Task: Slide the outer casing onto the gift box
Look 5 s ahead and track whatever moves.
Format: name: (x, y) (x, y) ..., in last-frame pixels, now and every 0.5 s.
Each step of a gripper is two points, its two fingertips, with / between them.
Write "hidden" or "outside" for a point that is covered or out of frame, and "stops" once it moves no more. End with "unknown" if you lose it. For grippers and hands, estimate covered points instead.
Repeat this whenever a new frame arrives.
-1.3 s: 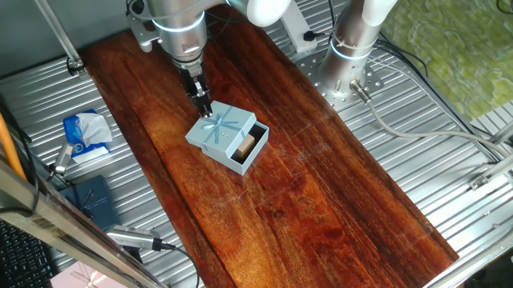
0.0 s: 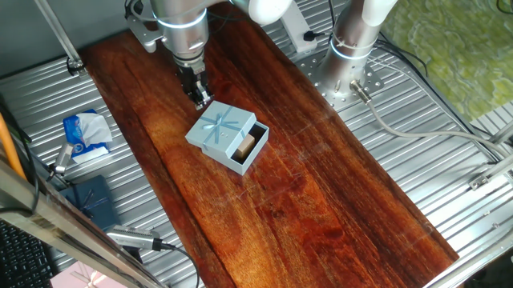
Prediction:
black robot gripper: (200, 109)/(209, 102) (197, 110)/(205, 104) (194, 111)/(201, 105) (192, 112)/(196, 106) (188, 117)/(192, 111) (189, 120)/(193, 114) (191, 122)/(195, 116) (191, 122)/(195, 116) (192, 122)/(196, 117) stops

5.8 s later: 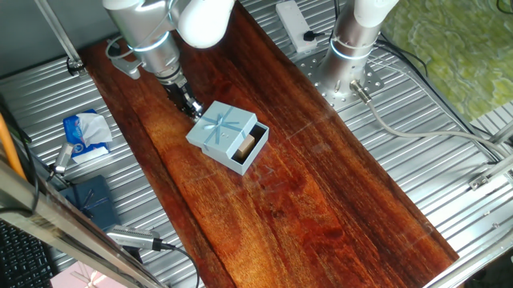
light blue gift box lid: (222, 130) (222, 130) (224, 130) (224, 131) (226, 132) (228, 132) (230, 133) stops
black robot gripper: (197, 122)/(201, 116) (197, 122)/(201, 116) (199, 122)/(203, 116) (200, 122)/(204, 116) (202, 122)/(206, 117) (204, 123)/(208, 118) stops

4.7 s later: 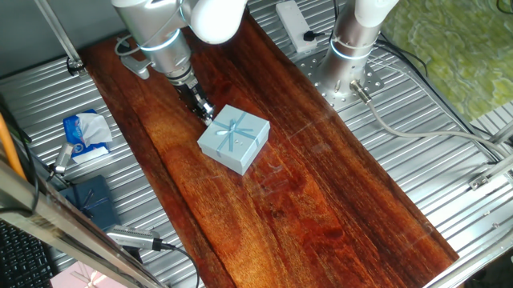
black robot gripper: (208, 126)/(212, 120) (206, 120)/(210, 115) (204, 117)/(208, 112) (202, 114)/(206, 110) (209, 115)/(213, 111) (216, 117)/(221, 112) (236, 129)/(241, 124) (246, 142)/(251, 137) (247, 146)/(253, 141) stops

